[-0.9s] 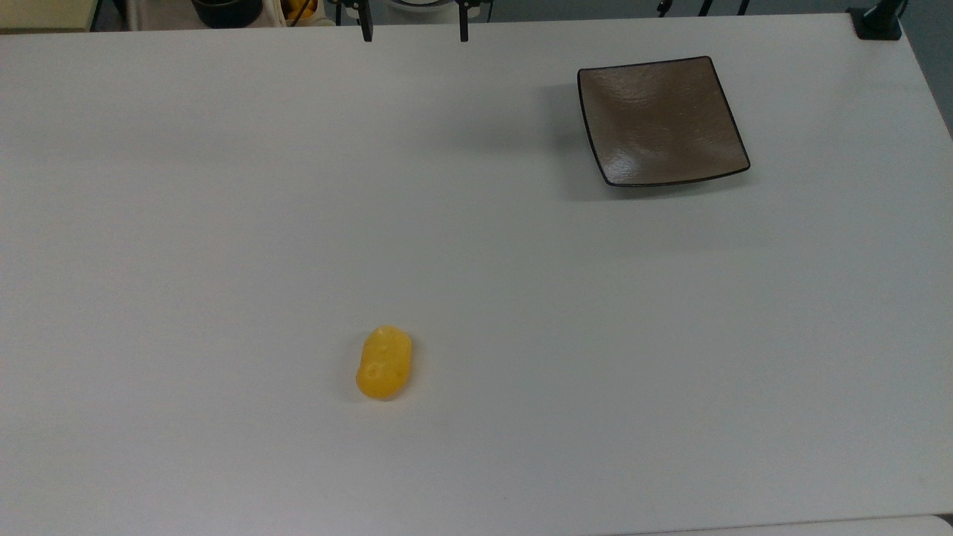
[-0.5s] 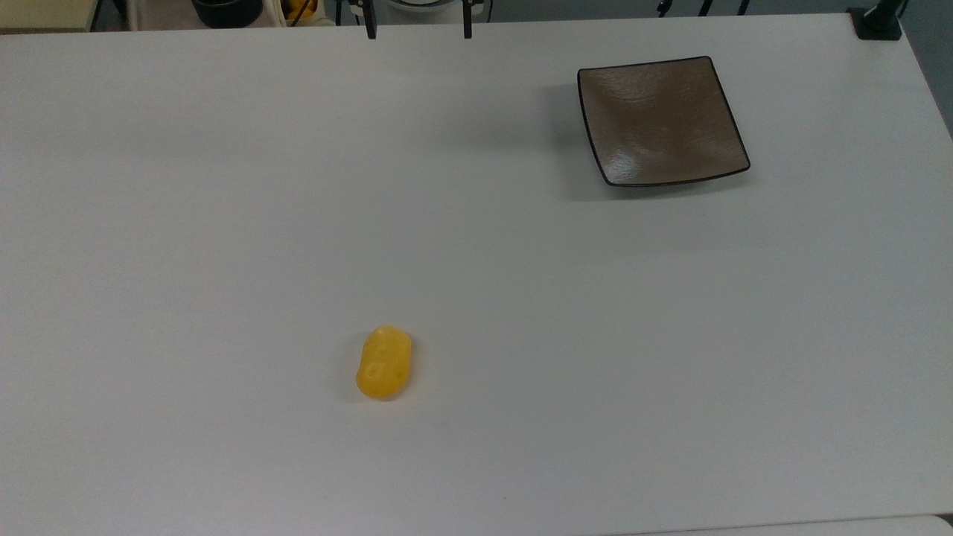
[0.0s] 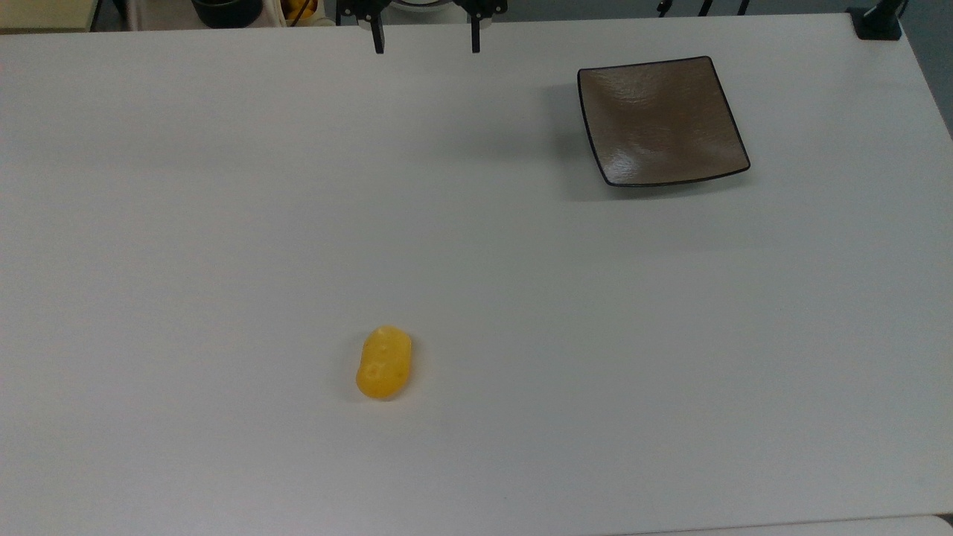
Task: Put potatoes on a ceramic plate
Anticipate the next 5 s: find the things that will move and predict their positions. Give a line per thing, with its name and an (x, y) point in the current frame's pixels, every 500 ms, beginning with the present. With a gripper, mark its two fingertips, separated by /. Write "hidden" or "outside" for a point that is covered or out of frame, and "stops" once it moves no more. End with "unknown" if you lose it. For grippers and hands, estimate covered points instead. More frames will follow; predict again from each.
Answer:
yellow potato: (384, 363) (384, 363) (384, 363) (384, 363) (384, 363) (384, 363) (388, 363) (385, 333) (406, 194) (468, 66) (571, 33)
gripper: (384, 49)/(471, 49) (382, 151)/(470, 160) (388, 267)/(468, 282) (377, 324)/(450, 341) (363, 349)/(432, 366) (357, 363)/(424, 380) (367, 370)/(410, 381) (366, 357)/(412, 368) (372, 207)/(424, 220) (424, 57)/(477, 59) (553, 36)/(602, 31)

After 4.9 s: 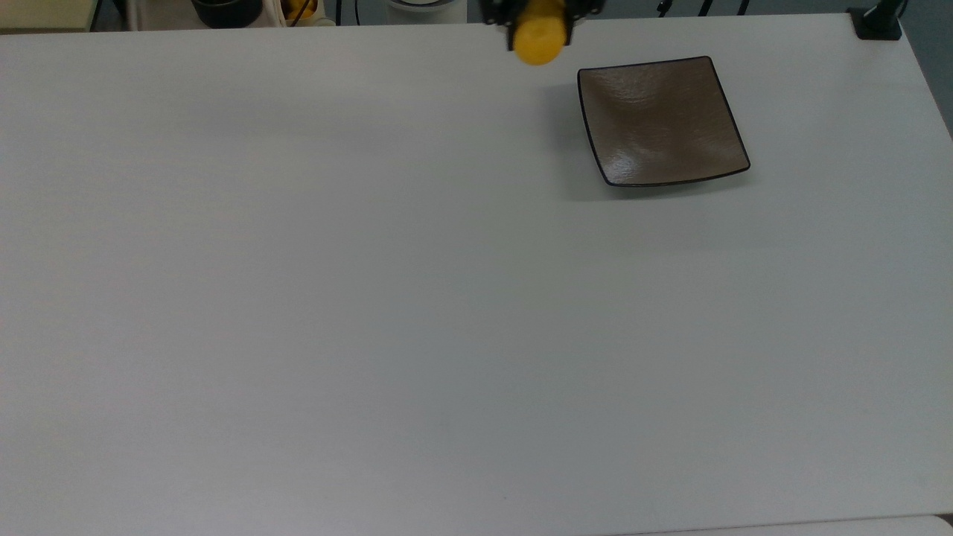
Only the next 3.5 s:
yellow potato: (541, 30) (657, 43) (689, 96) (677, 119) (668, 119) (661, 114) stops
gripper: (518, 44)/(568, 39) (630, 53)/(675, 48) (667, 105)/(707, 101) (656, 128)/(694, 123) (644, 127)/(704, 121) (582, 50)/(660, 52) outside (362, 14)/(445, 14)

